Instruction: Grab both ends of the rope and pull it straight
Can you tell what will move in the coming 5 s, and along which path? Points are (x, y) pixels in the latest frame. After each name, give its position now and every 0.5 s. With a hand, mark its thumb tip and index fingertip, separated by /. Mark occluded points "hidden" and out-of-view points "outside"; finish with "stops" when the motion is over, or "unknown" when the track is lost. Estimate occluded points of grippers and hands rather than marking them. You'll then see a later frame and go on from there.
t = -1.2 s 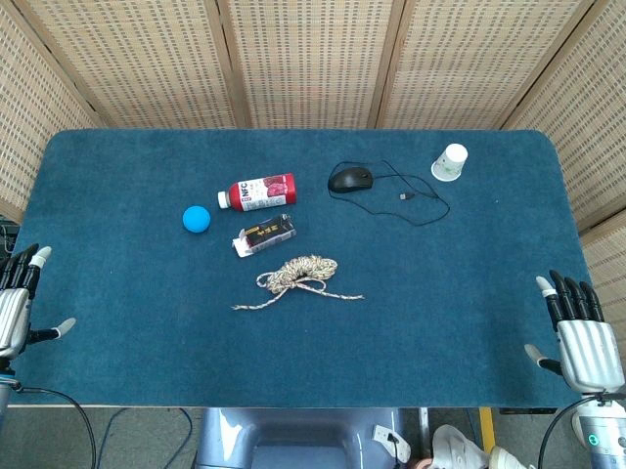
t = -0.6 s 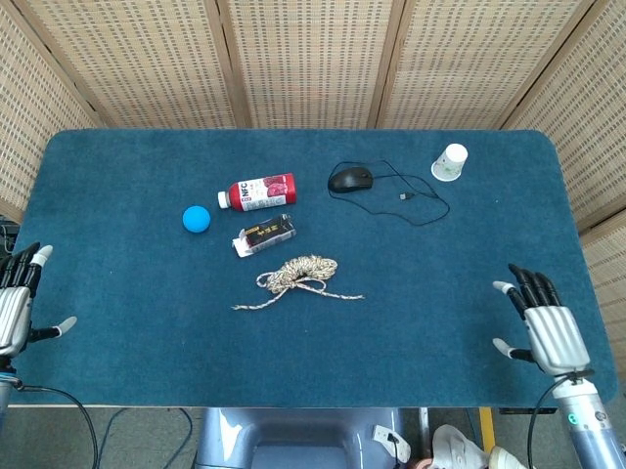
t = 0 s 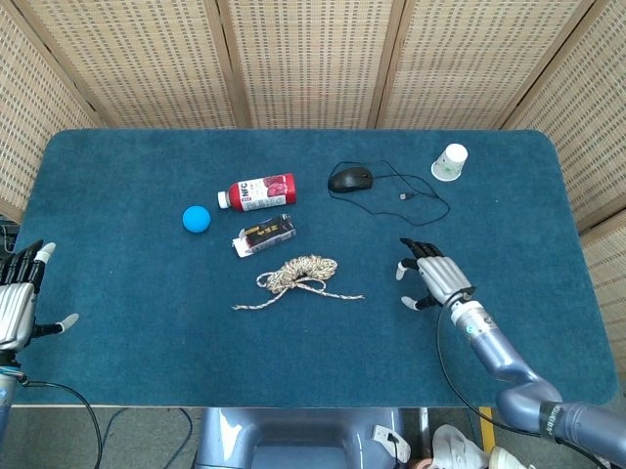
left robot hand: (77, 316)/(54, 244) (79, 315)/(57, 243) (78, 314)/(54, 243) (77, 313)/(53, 242) (77, 313)/(52, 241) (77, 313)/(52, 241) (80, 313)/(55, 242) (112, 311)/(97, 255) (172, 308)/(173, 283) (227, 310)/(230, 292) (235, 313)/(237, 298)
right robot hand: (402, 298)/(398, 278) (372, 296)/(369, 283) (365, 300)/(362, 288) (359, 302)/(356, 292) (358, 300)/(355, 293) (356, 298)/(353, 293) (352, 298)/(350, 293) (353, 297)/(352, 292) (357, 296)/(356, 291) stops

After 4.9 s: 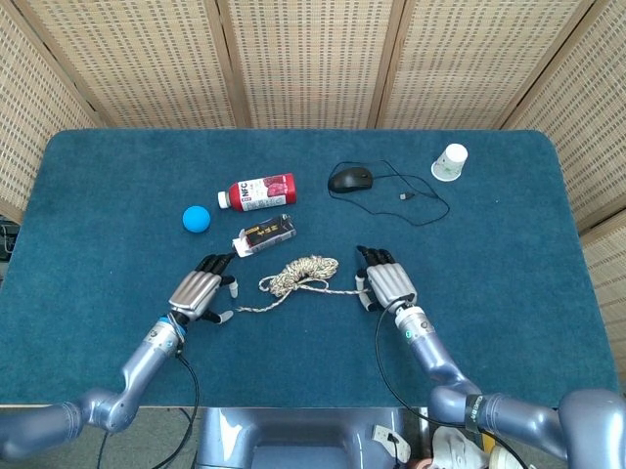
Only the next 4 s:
beige braided rope bundle: (301, 278) (301, 278) (301, 278) (301, 278) (301, 277) (298, 272) (289, 260) (283, 261) (271, 255)
left robot hand: (233, 313)/(235, 297) (245, 316)/(246, 303) (248, 313)/(248, 305) (247, 308)/(248, 303) (242, 303)/(241, 298) (205, 281)/(205, 276) (132, 252)/(131, 247) (104, 251)/(98, 229) (90, 259)/(75, 191)
right robot hand: (361, 294)/(360, 289) (361, 294)/(360, 289) (361, 293)/(360, 288) (361, 293)/(360, 288) (363, 292)/(362, 287) (378, 280)/(377, 276) (423, 262)/(422, 257) (448, 265)/(448, 244) (454, 278)/(453, 215)

